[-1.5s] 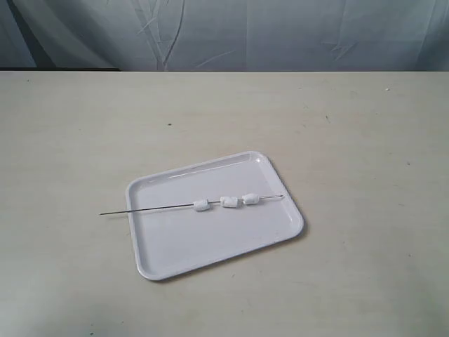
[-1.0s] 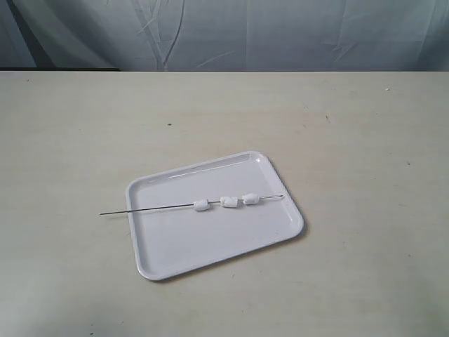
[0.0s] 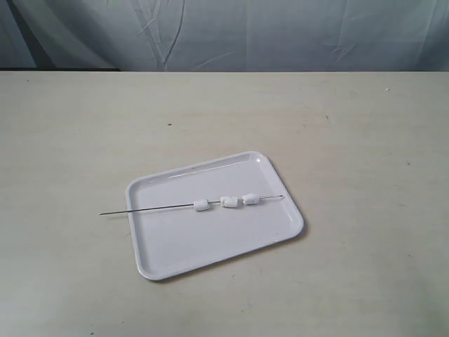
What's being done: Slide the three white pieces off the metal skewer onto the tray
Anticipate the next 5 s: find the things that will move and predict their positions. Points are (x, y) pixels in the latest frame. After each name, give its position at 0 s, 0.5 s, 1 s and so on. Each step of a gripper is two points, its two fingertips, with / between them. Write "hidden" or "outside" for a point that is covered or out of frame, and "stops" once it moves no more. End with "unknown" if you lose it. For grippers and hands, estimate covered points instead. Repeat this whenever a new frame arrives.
metal skewer: (192, 205) (192, 205) (192, 205) (192, 205) (192, 205) (192, 205) (191, 204) (190, 203) (189, 204) (185, 215) (196, 226)
white piece: (250, 199) (250, 199) (250, 199) (250, 199) (250, 199) (250, 199) (250, 197) (249, 193) (249, 192) (251, 183) (248, 173)
white piece: (229, 202) (229, 202) (229, 202) (229, 202) (229, 202) (229, 202) (229, 201) (228, 198) (229, 197) (234, 191) (235, 187)
white piece: (201, 205) (201, 205) (201, 205) (201, 205) (201, 205) (201, 205) (201, 204) (201, 203) (200, 204) (201, 209) (209, 213)
robot's left gripper: outside outside (18, 186)/(18, 186) (108, 145)/(108, 145) (155, 182)/(155, 182) (158, 193)/(159, 196) (163, 190)/(168, 205) (162, 205)/(166, 220) (161, 218)/(162, 219) (163, 237)/(164, 238) (174, 263)/(175, 264)
robot's right gripper: outside outside outside outside outside outside (428, 184)/outside (427, 181)/outside (425, 171)/outside (420, 149)/outside (363, 178)/(389, 184)

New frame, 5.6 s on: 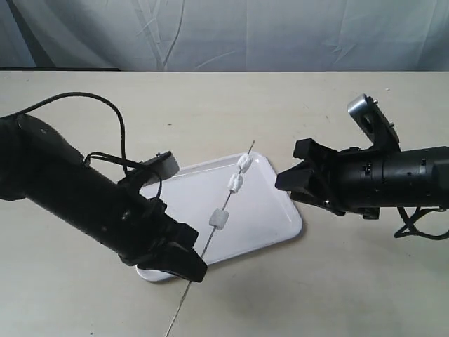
metal skewer: (209, 240) (195, 240) (191, 242) (185, 256) (183, 272) (181, 272) (180, 277) (177, 289) (175, 288) (167, 316) (168, 312)
white piece: (244, 162) (224, 159) (215, 158) (202, 169) (199, 183) (198, 184) (198, 188) (196, 197) (189, 199) (184, 190) (177, 199)
white piece: (236, 183) (217, 181) (209, 180) (198, 193) (195, 209) (193, 209) (194, 214) (192, 223) (186, 222) (178, 244) (178, 243)
white piece: (219, 218) (204, 215) (198, 215) (190, 229) (187, 247) (186, 248) (185, 252) (182, 264) (180, 263) (170, 291) (171, 288)
robot's left gripper: (206, 277)/(207, 277) (194, 271)/(195, 270) (194, 268)/(195, 268) (201, 284)/(202, 284) (189, 311)/(190, 311) (187, 311)/(188, 310) (188, 311)/(189, 311) (182, 331)/(182, 331) (181, 332)/(182, 331) outside outside
robot's right gripper: (276, 181)/(292, 194) (273, 194)/(283, 201) (223, 213)/(232, 222) (214, 184)/(223, 191) (197, 176)/(206, 183) (180, 187)/(197, 198) (182, 192)/(192, 198) (182, 192)/(192, 198) (173, 202)/(180, 206) (172, 190)/(178, 193) (182, 185)/(201, 192)

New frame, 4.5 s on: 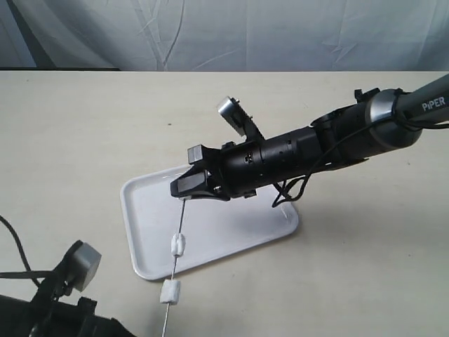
metal skewer: (167, 316) (168, 312) (169, 308) (179, 298) (184, 274) (182, 267) (182, 267) (184, 267) (182, 277) (168, 333) (176, 294)
white piece: (184, 190) (177, 199) (169, 208) (166, 212) stops
white piece: (178, 244) (178, 243) (178, 243) (187, 246) (194, 222) (192, 213) (191, 213) (193, 214) (196, 211) (205, 185) (187, 206)
white piece: (170, 291) (171, 288) (172, 284) (182, 275) (187, 250) (187, 241) (185, 241) (187, 240) (186, 252) (173, 313) (179, 271)
robot's left gripper: outside outside outside (189, 322)/(190, 322) (192, 293)/(193, 292) (192, 282)/(193, 281) (191, 282)/(192, 281) (193, 282)/(194, 282) (194, 282)/(195, 282) outside (185, 321)/(185, 321)
robot's right gripper: (172, 190)/(178, 193) (182, 185)/(201, 192) (173, 175)/(192, 187) (184, 177)/(204, 189) (230, 152)/(248, 163) (207, 195)/(225, 208) (177, 200)/(197, 212) (172, 208)/(193, 217) (176, 214)/(187, 219) (191, 180)/(202, 183) (191, 190)/(213, 197)

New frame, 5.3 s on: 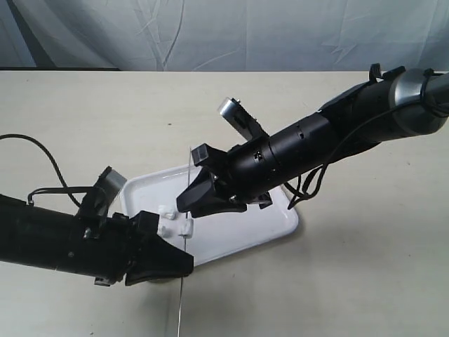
metal skewer: (184, 253) (183, 251) (185, 251) (186, 251) (187, 251) (187, 251) (175, 290) (163, 329) (169, 319) (183, 244) (198, 251)
white piece: (185, 227) (184, 226) (186, 226) (187, 226) (188, 227) (189, 227) hidden hidden (211, 208) stops
robot's left gripper: (195, 269)/(196, 268) (194, 264)/(195, 263) (196, 263)/(197, 263) (196, 263)/(197, 263) (198, 264)/(199, 263) (198, 264)/(199, 263) (194, 294)/(194, 293) outside outside (189, 253)/(190, 252) (197, 254)/(203, 251)
robot's right gripper: (176, 205)/(190, 211) (173, 223)/(197, 233) (171, 226)/(195, 235) (175, 225)/(193, 231) (172, 229)/(190, 234) (176, 230)/(187, 234) (182, 217)/(192, 220) (191, 171)/(201, 172) (198, 188)/(221, 185) (196, 153)/(222, 143) (309, 151)/(325, 110)

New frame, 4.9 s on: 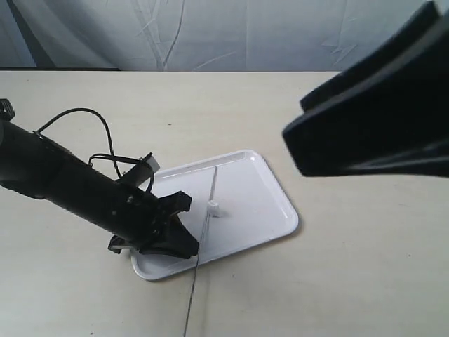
metal skewer: (199, 251) (191, 249) (183, 247) stops
white piece: (213, 209) (218, 209) (222, 210) stops
robot's left gripper: (196, 253)/(201, 251) (212, 272)/(217, 267) (215, 194)/(215, 194) (23, 83)/(23, 83) outside outside outside (3, 231)/(3, 231) outside outside outside
robot's right gripper: (282, 149)/(302, 116) outside outside outside outside (418, 124)/(418, 123) (427, 119)/(427, 119) outside outside outside outside

